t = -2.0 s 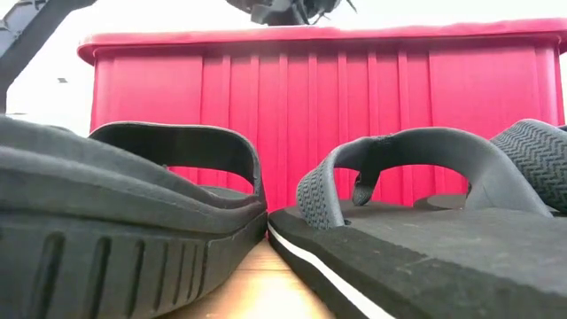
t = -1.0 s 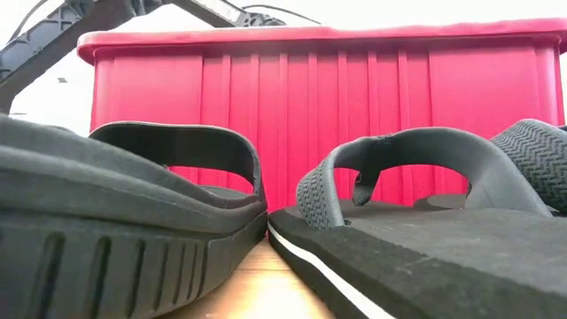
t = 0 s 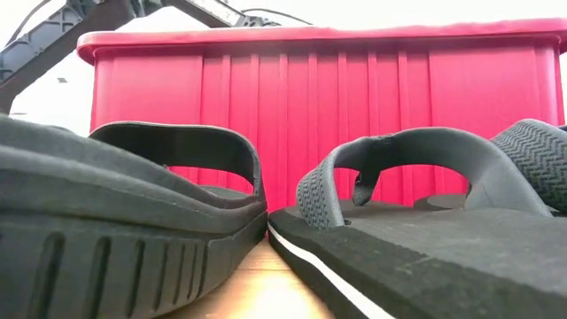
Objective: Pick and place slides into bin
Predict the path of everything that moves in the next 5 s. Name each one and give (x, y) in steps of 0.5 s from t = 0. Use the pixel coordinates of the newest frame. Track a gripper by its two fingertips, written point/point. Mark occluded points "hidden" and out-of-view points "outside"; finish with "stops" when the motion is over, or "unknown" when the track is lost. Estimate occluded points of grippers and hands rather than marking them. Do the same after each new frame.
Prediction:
left gripper: (268, 144)/(278, 144) (260, 145)/(280, 145) (253, 146)/(281, 146) (257, 94)/(278, 93) (252, 35)/(263, 33) (213, 4)/(217, 2) outside (2, 71)/(13, 66) (2, 142)/(16, 137) (9, 170)/(28, 163) outside

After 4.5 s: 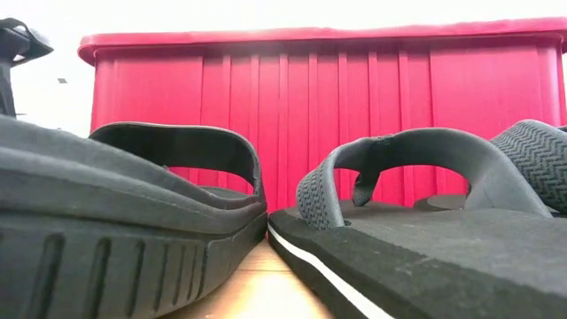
black slide sandal: (40, 191) (40, 191) (40, 191) (40, 191) (40, 191) (40, 191) hidden hidden hidden (229, 34) (221, 62)
left gripper: (9, 170)/(28, 163) outside outside (7, 165)/(25, 159) (13, 173)/(27, 168) (20, 182)/(30, 177) outside outside outside outside (218, 80)/(229, 80)

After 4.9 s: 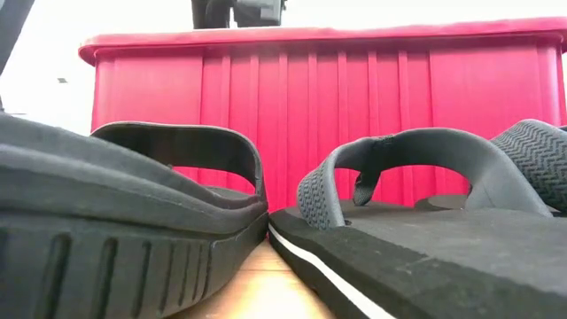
left gripper: (218, 75)/(229, 75) (220, 97)/(231, 97) (221, 115)/(233, 115) (221, 113)/(236, 113) (218, 109)/(240, 109) (218, 90)/(237, 88) (219, 61)/(233, 58) (221, 28)/(227, 25) outside (103, 54)/(135, 54) (125, 136)/(152, 122)

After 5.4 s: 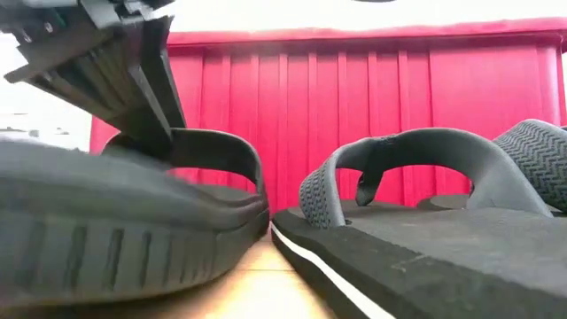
black slide sandal: (131, 214) (130, 184) (128, 146) (135, 78) (191, 2) hidden (271, 22) (265, 52) (261, 63) (258, 70) hidden
left gripper: (163, 163)/(186, 149) (173, 151)/(190, 141) (179, 132)/(191, 126) (168, 93)/(179, 89) outside outside (266, 4)/(276, 4) (263, 51)/(273, 51) (259, 68)/(270, 68) (256, 78)/(267, 78) (252, 88)/(263, 88)

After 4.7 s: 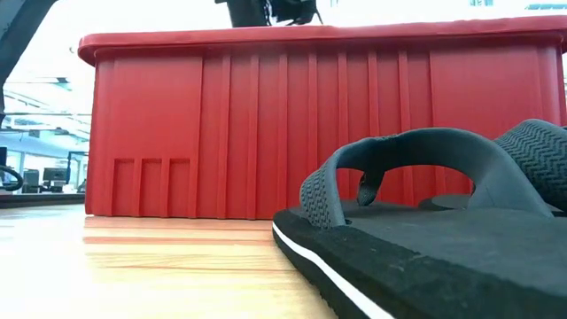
left gripper: (255, 78)/(266, 78) (249, 94)/(261, 94) (247, 99)/(260, 99) (240, 96)/(258, 96) (236, 93)/(257, 93) (236, 93)/(257, 93) (236, 92)/(257, 92) (236, 70)/(253, 68) (237, 43)/(248, 39) outside outside

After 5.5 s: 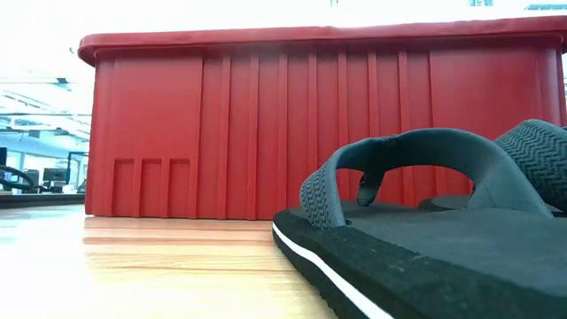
black flip-flop with white stripe: (427, 232) (427, 232) (427, 232) (427, 232) (427, 232) (423, 232) (418, 232) (418, 232) (418, 232) (414, 233) (408, 233)
black flip-flop with textured strap: (533, 188) (533, 188) (533, 188) (533, 188) (532, 187) (528, 187) (524, 186) (526, 182) (524, 180) (520, 183) (513, 184)

